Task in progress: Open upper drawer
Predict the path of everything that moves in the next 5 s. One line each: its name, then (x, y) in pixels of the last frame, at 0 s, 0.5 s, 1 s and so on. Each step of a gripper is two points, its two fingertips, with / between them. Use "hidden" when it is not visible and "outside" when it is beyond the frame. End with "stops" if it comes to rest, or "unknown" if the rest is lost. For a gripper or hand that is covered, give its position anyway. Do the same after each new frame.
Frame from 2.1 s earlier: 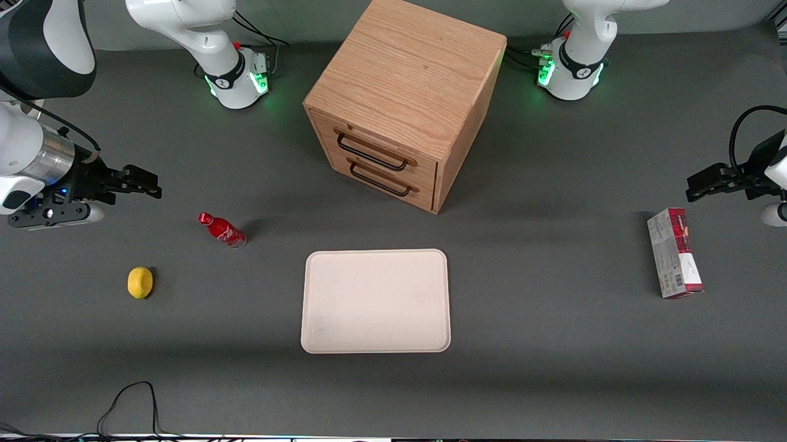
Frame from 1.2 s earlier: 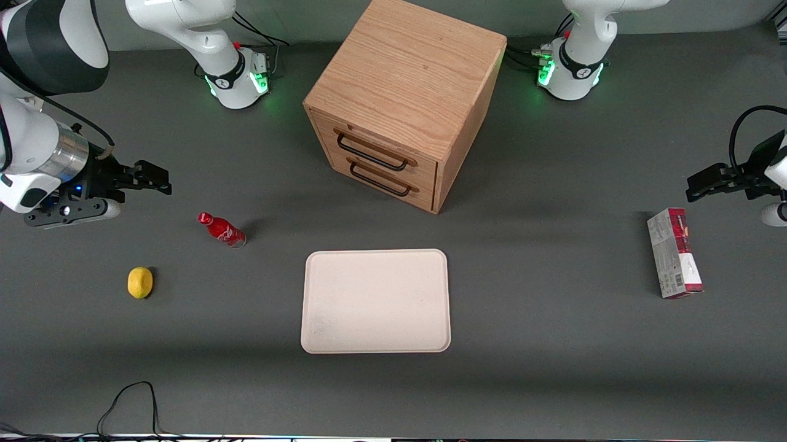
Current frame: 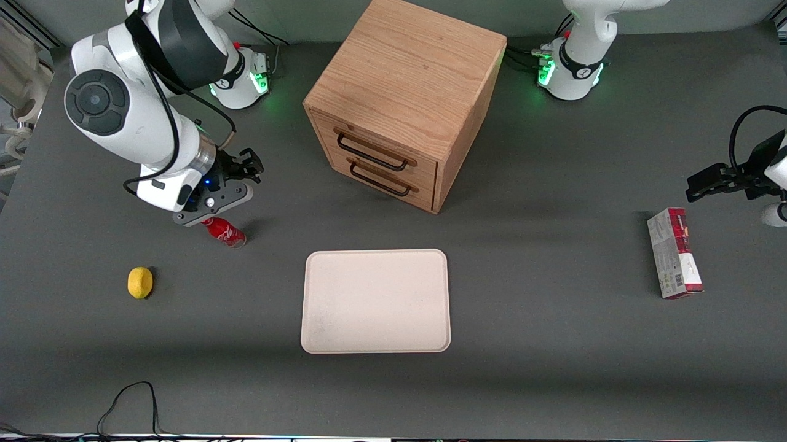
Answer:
gripper: (226, 194)/(257, 179) (253, 188)/(290, 167) (278, 183)/(311, 157) (308, 183)/(339, 155) (325, 185)/(355, 156) (336, 187)/(364, 159) (345, 186)/(371, 155) (349, 186)/(372, 154) (353, 185)/(374, 153) (357, 187)/(375, 153) (358, 190)/(375, 156)

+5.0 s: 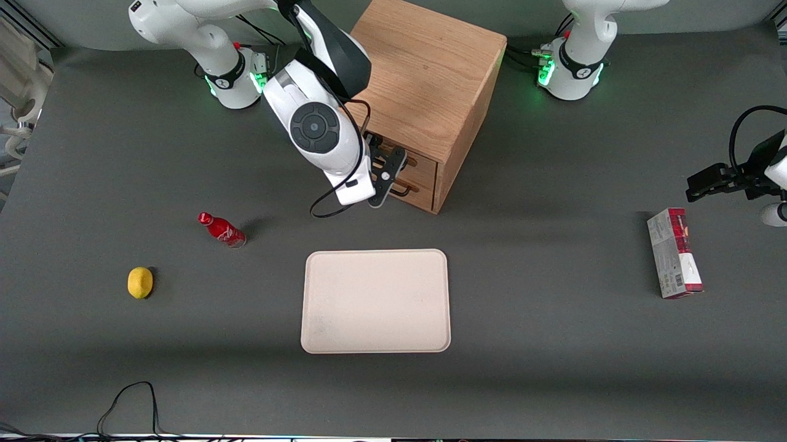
wooden upper drawer with black handle: (398, 99) (398, 99) (393, 109) (388, 118) (385, 123) (383, 127) (379, 134) (375, 142) (371, 150) (367, 158) (363, 166)
gripper: (358, 190)/(375, 156) (355, 193)/(372, 159) (346, 203)/(364, 168) (341, 211)/(359, 177) (336, 215)/(355, 181) (335, 221)/(354, 187) (333, 228)/(352, 194) (323, 240)/(344, 207) (318, 247)/(340, 214) (314, 256)/(336, 223) (309, 263)/(332, 230)

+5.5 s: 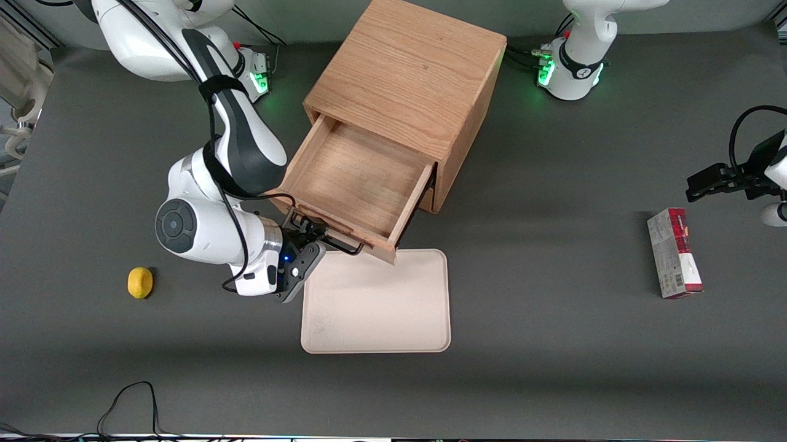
wooden upper drawer with black handle: (359, 174) (354, 184) (350, 192) stops
gripper: (305, 271)/(328, 239) (301, 283)/(325, 252) (295, 292)/(320, 261) (292, 294)/(318, 263) (292, 296)/(318, 265) (282, 294)/(309, 260) (207, 268)/(237, 234) (124, 214)/(160, 189) (105, 202)/(146, 192) (130, 205)/(172, 203) (122, 204)/(162, 200)

